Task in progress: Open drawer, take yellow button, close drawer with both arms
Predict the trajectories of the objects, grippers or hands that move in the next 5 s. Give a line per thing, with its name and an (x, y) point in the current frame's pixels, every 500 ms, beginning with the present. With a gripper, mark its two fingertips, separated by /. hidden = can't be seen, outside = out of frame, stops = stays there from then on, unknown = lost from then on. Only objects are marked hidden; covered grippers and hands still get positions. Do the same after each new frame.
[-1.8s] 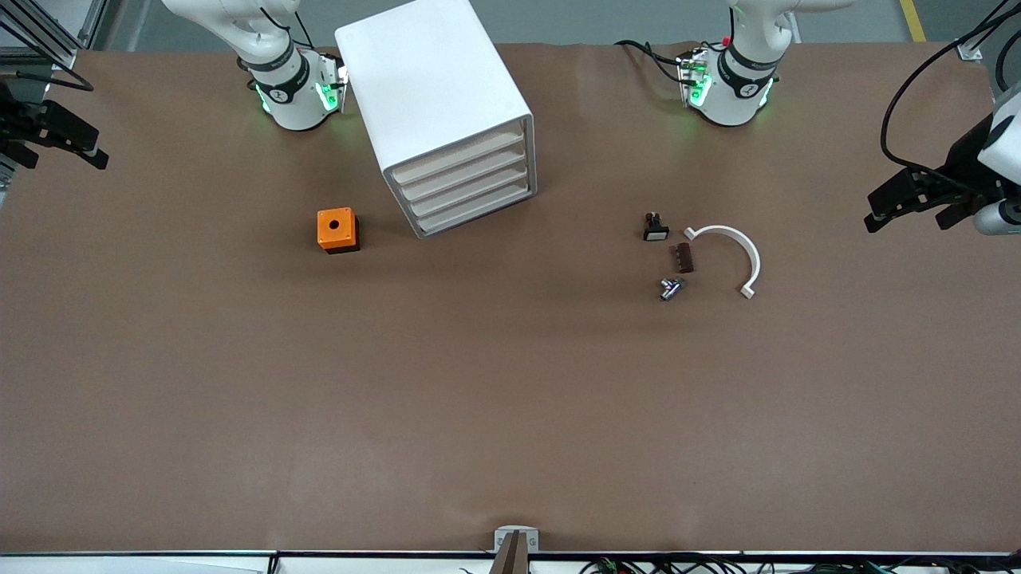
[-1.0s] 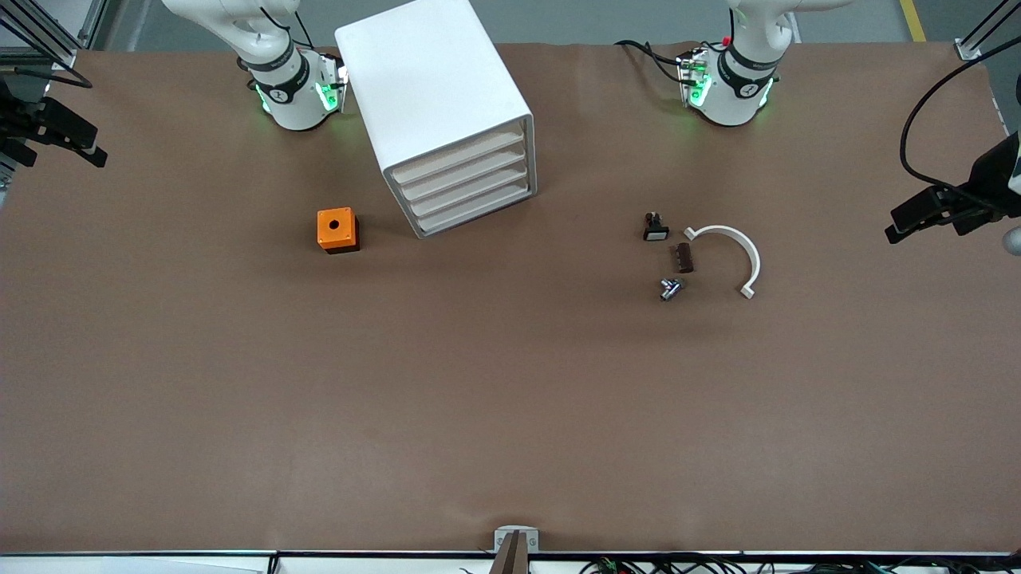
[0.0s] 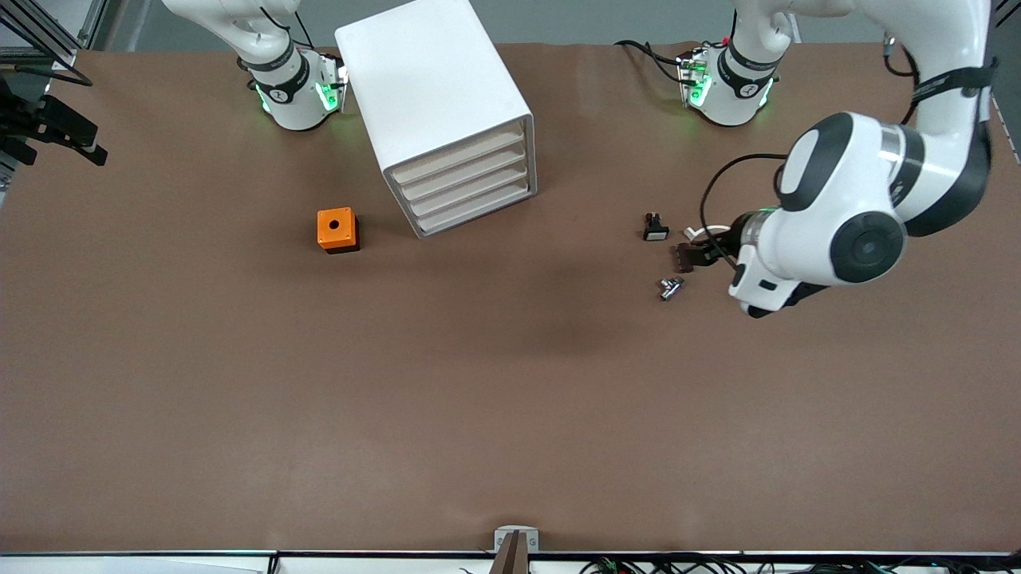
white drawer: (431, 92) (431, 92) (431, 92) (431, 92) (431, 92) (431, 92) (431, 92) (440, 111) (451, 132) (461, 153) (469, 171)
yellow button with dark body: hidden hidden hidden hidden hidden hidden hidden hidden hidden (478, 173) (487, 195)
robot's left gripper: (695, 246)/(743, 223) (616, 243)/(645, 201) (560, 239)/(575, 195) (519, 203)/(524, 169) (502, 181)/(505, 157) (491, 158)/(493, 135) (489, 135)/(490, 122) (491, 130)/(491, 125) (502, 151)/(502, 146) (523, 182)/(523, 177) (541, 202)/(541, 197)
robot's right gripper: (36, 159)/(102, 160) (36, 159)/(102, 160) (37, 158)/(103, 159) (34, 155)/(101, 156) (67, 189)/(128, 190) (88, 232)/(144, 235) (113, 226)/(167, 240) (185, 225)/(234, 249) (298, 231)/(339, 264) (341, 239)/(377, 275) (407, 231)/(438, 268)

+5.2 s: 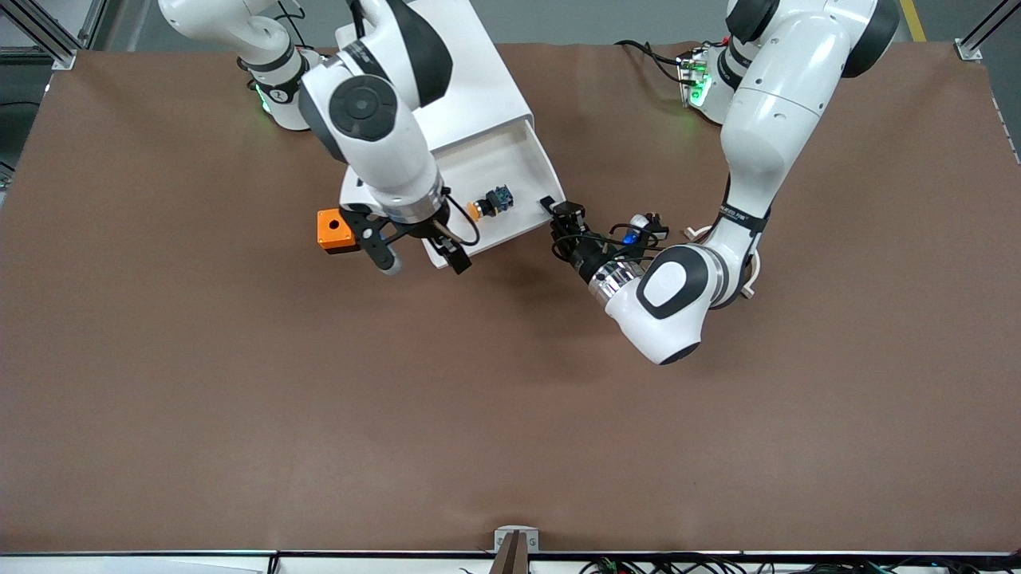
white drawer: (472, 177) (472, 177) (472, 177) (472, 177) (472, 177) (472, 177) (472, 177) (472, 177) (469, 172) (464, 164) (460, 157)
yellow button with dark body: (490, 203) (490, 203) (490, 203) (490, 203) (490, 203) (491, 201) (486, 201) (387, 238) (283, 286) (218, 326) (153, 366)
robot's left gripper: (543, 204)/(543, 198) (537, 218)/(540, 193) (544, 250)/(568, 208) (576, 276)/(610, 239) (595, 298)/(637, 271) (582, 304)/(626, 281) (572, 298)/(617, 279) (578, 298)/(622, 276) (553, 281)/(598, 262) (516, 252)/(562, 238) (496, 231)/(541, 220)
robot's right gripper: (428, 229)/(458, 267) (454, 223)/(484, 259) (468, 193)/(501, 227) (472, 186)/(504, 220) (474, 183)/(504, 217) (480, 182)/(507, 209) (486, 189)/(500, 205) (404, 208)/(423, 223) (214, 285)/(237, 293) (136, 332)/(158, 335) (142, 353)/(162, 355)

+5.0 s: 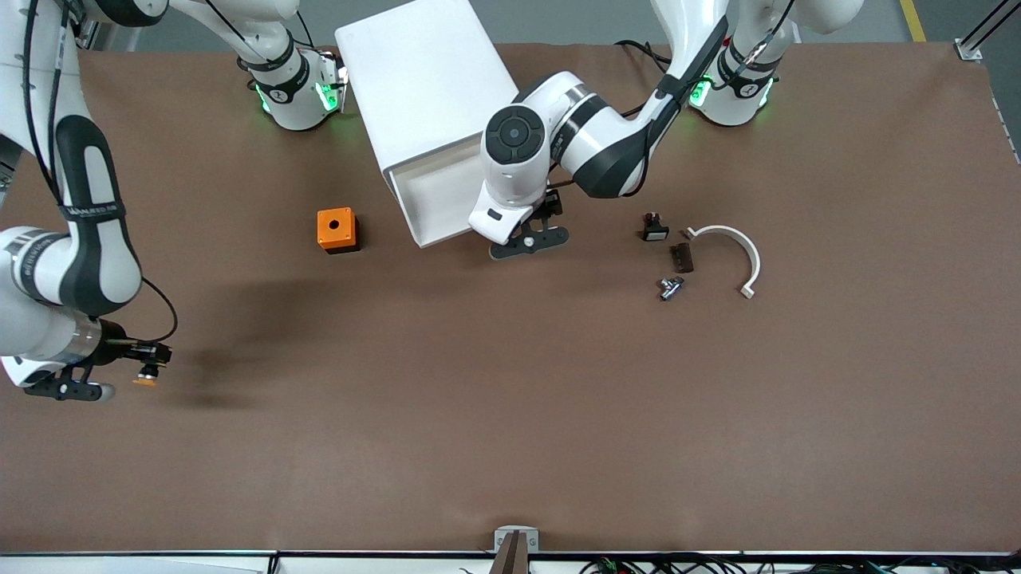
white drawer: (459, 156) (440, 113) (432, 95) stops
yellow button with dark body: (150, 368) (176, 372) (188, 373) stops
robot's left gripper: (495, 230)/(540, 219) (466, 197)/(511, 188) (455, 181)/(499, 173) (448, 173)/(492, 165) (455, 190)/(499, 180) (489, 239)/(533, 221) (536, 275)/(579, 252) (634, 278)/(683, 259) (730, 247)/(783, 237) (790, 222)/(843, 218) (828, 213)/(887, 209)
robot's right gripper: (144, 354)/(163, 356) (171, 359)/(189, 361) (158, 361)/(197, 364) (132, 344)/(178, 349) (108, 319)/(161, 326) (89, 309)/(145, 315) (75, 283)/(135, 288) (64, 238)/(124, 244) (65, 204)/(124, 211) (36, 162)/(97, 171) (36, 163)/(99, 170)

